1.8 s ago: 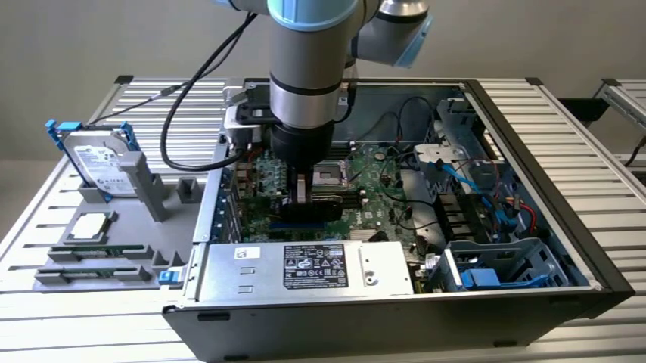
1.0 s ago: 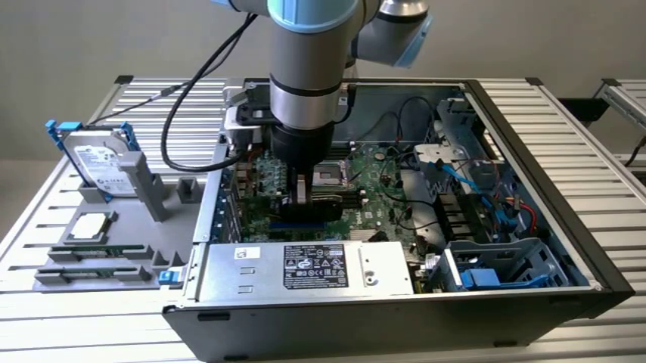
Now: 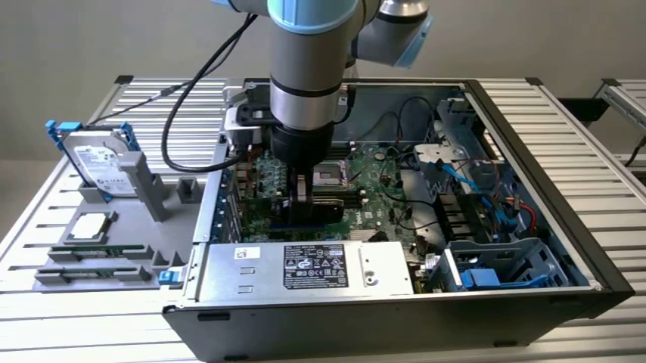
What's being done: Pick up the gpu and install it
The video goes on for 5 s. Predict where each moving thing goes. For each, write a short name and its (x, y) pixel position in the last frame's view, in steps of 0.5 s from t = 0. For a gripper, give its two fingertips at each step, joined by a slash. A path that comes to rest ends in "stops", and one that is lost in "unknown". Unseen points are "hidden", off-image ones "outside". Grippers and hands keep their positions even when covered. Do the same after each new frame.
gripper: (295, 196)/(297, 221) (295, 195)/(297, 220) (295, 192)/(297, 216) (294, 186)/(296, 211) (294, 183)/(296, 208) (294, 180)/(296, 205) (294, 177)/(296, 202) (294, 178)/(296, 201) (294, 183)/(295, 197) (294, 183)/(295, 197) (293, 193)/(295, 205)

